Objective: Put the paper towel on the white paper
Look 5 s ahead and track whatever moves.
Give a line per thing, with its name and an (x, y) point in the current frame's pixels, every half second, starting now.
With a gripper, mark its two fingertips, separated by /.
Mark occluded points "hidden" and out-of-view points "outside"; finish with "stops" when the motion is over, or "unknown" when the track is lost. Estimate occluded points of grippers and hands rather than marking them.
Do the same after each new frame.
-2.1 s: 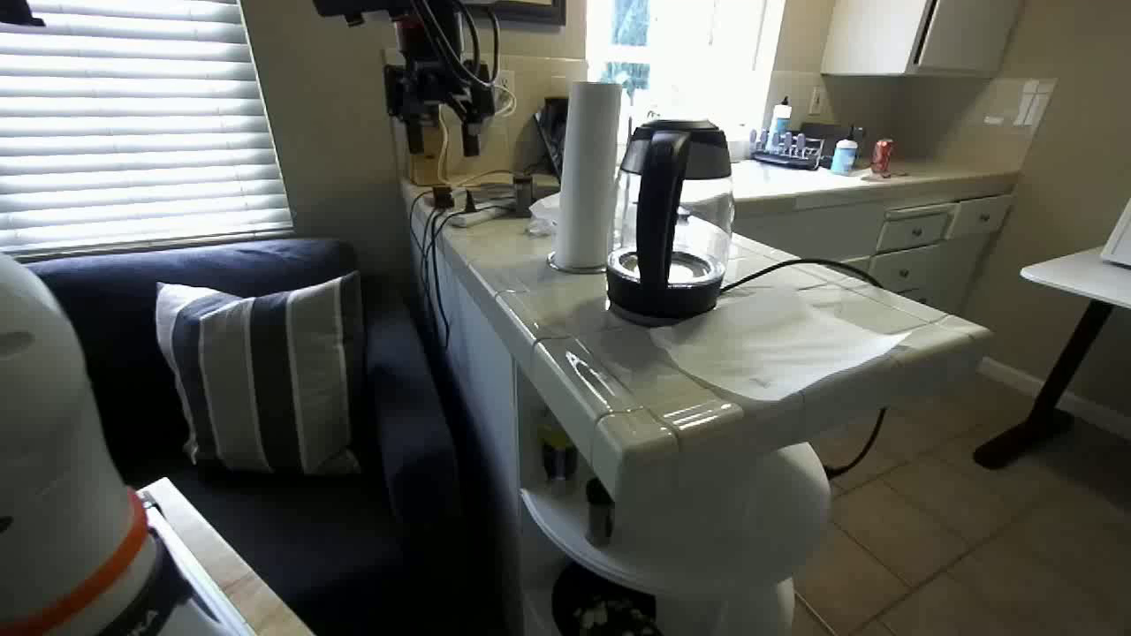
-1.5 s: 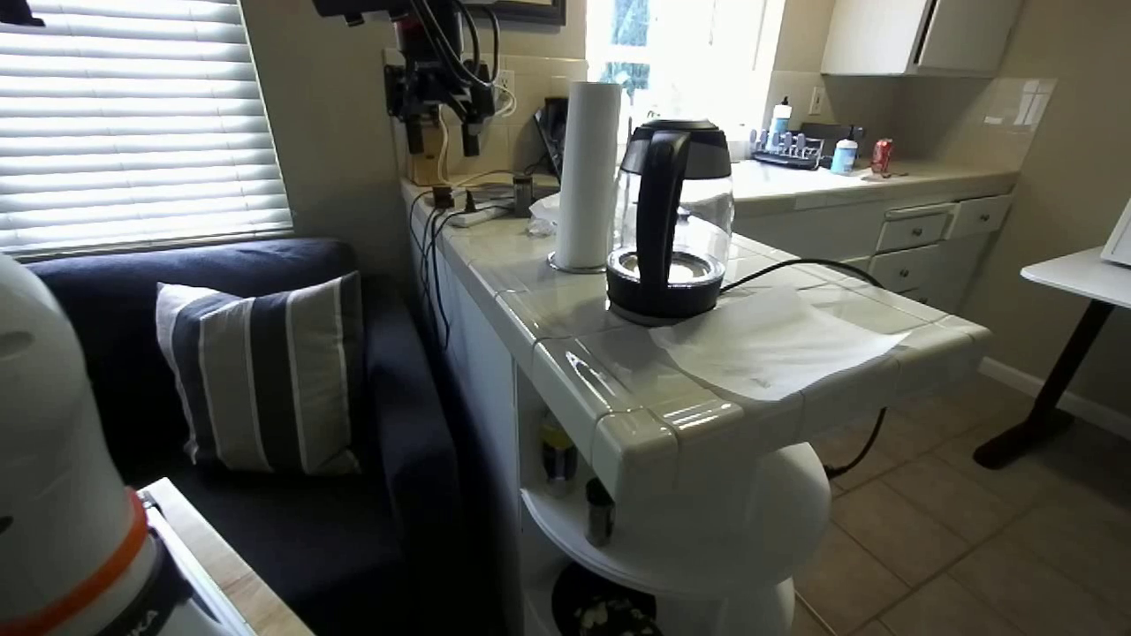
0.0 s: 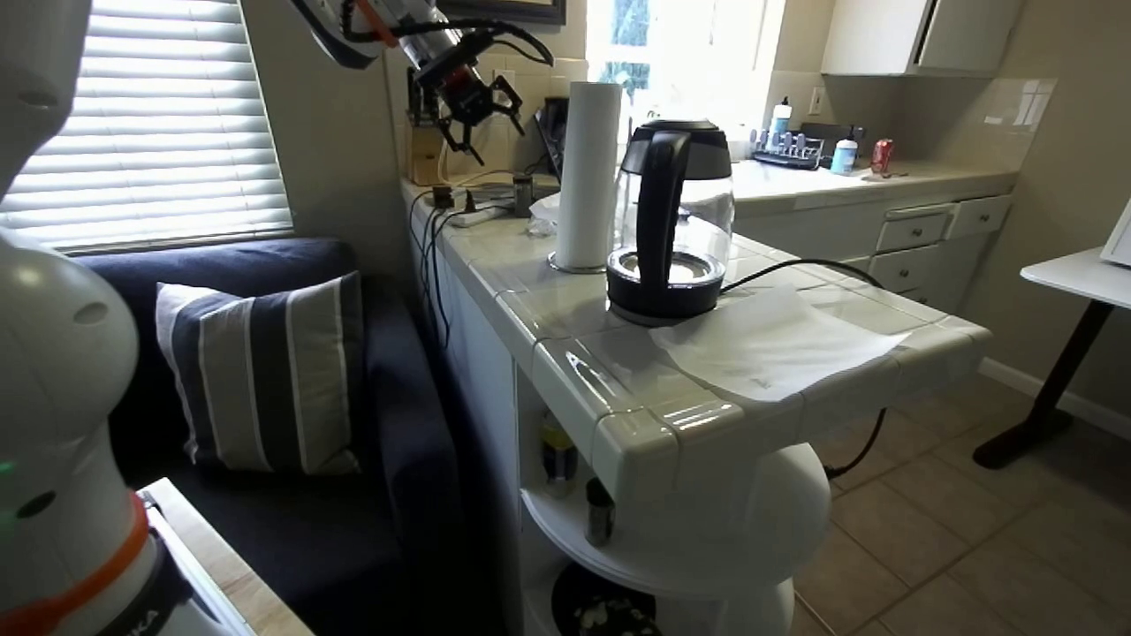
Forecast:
crumpled white paper towel: (550, 219) (550, 219) (550, 219) (550, 219) (550, 219) (550, 219) (550, 219) (550, 219) (549, 220) (540, 223) (525, 228)
gripper: (522, 133)/(486, 161) (528, 140)/(493, 167) (521, 159)/(488, 183) (523, 200)/(487, 217) (533, 212)/(495, 224) (542, 212)/(503, 219) (543, 219)/(504, 224) (539, 217)/(500, 223) (530, 224)/(492, 228) (516, 227)/(478, 226) (497, 230)/(458, 224)

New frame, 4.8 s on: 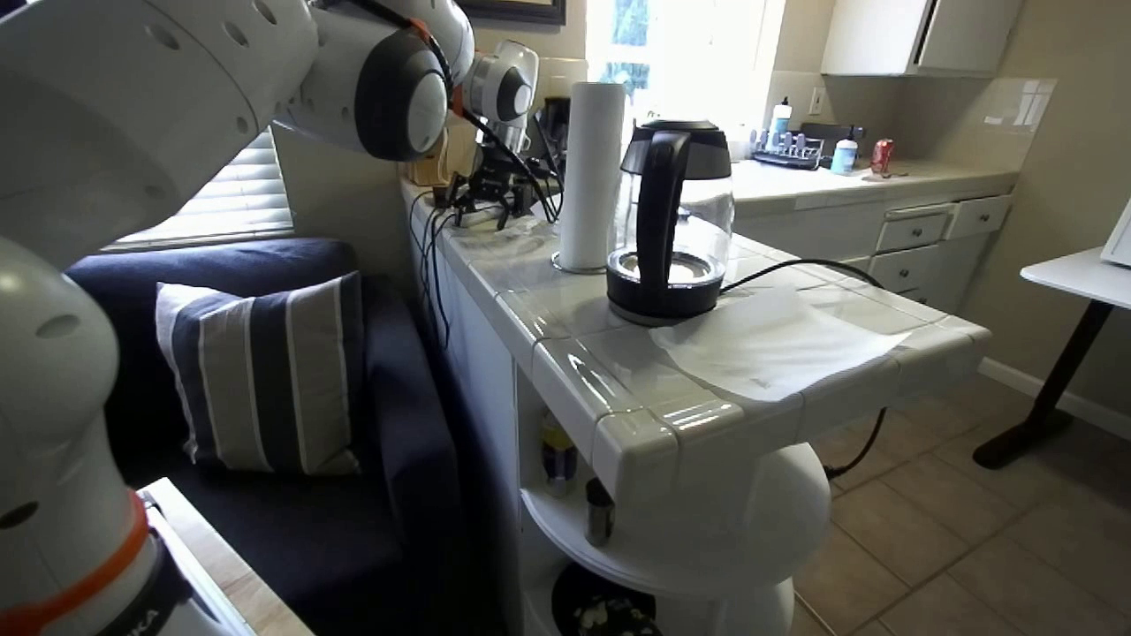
crumpled white paper towel: (527, 228) (522, 228) (521, 228) (521, 228) (520, 228) (515, 228) (510, 221) (501, 188) (491, 146) (484, 102) (497, 68)
gripper: (500, 230)/(461, 226) (503, 217)/(463, 211) (530, 213)/(489, 211) (530, 221)/(490, 221) (536, 223)/(501, 225) (522, 224)/(508, 225) (521, 221)/(515, 222) (503, 191)/(497, 192) (494, 149)/(487, 150) (500, 98)/(493, 101) (517, 59)/(509, 63)

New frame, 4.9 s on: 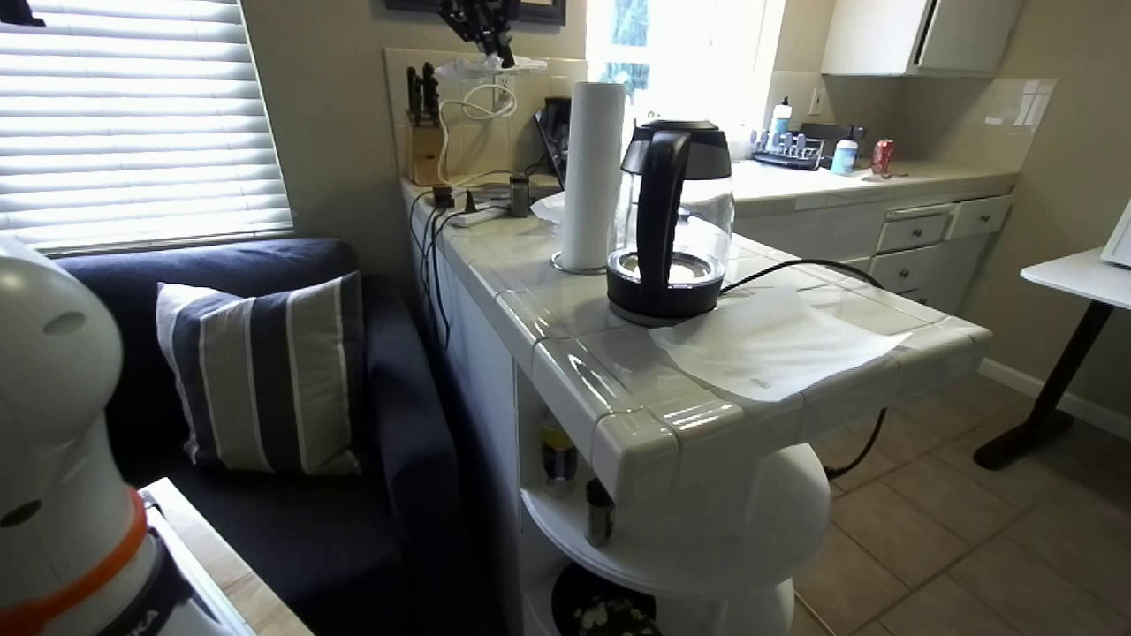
crumpled white paper towel: (489, 67) (518, 72) (553, 101) (589, 131) (645, 158) (717, 183) (755, 204) (760, 210) (768, 220) (784, 258) (802, 306)
gripper: (510, 66)/(503, 69) (550, 66)/(541, 71) (575, 128)/(566, 132) (580, 133)/(571, 136) (733, 160)/(719, 160) (776, 177)/(763, 175) (783, 207)/(772, 204) (790, 213)/(779, 210) (790, 219)/(779, 216) (804, 260)/(793, 256) (822, 310)/(810, 306)

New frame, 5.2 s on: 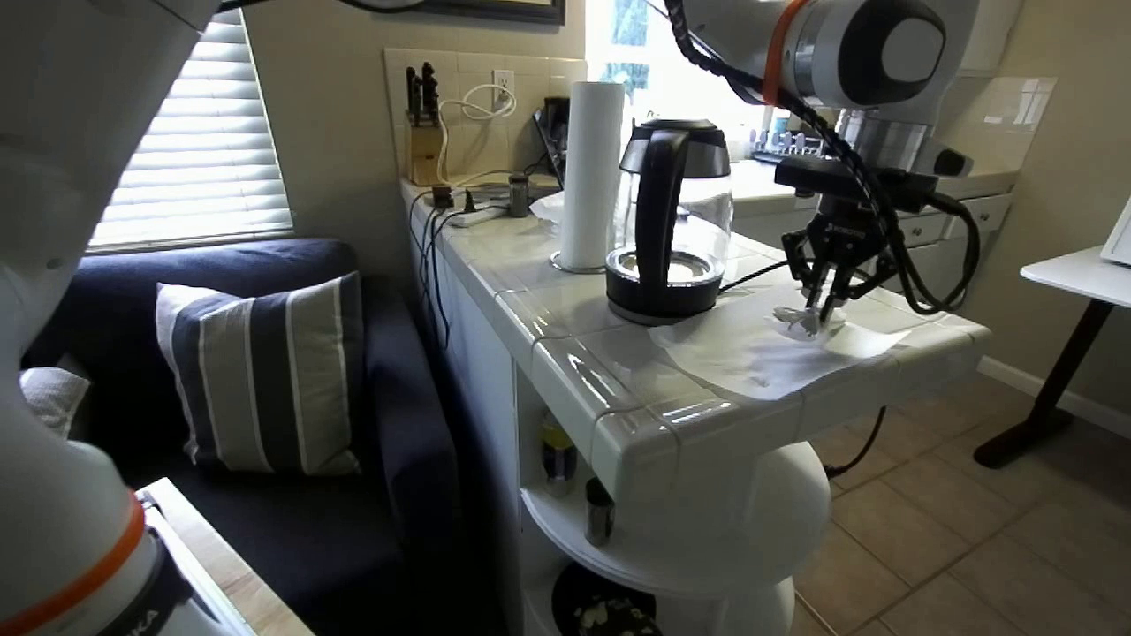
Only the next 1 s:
gripper: (820, 323)/(808, 319) (855, 302)/(799, 283) (923, 178)/(822, 161)

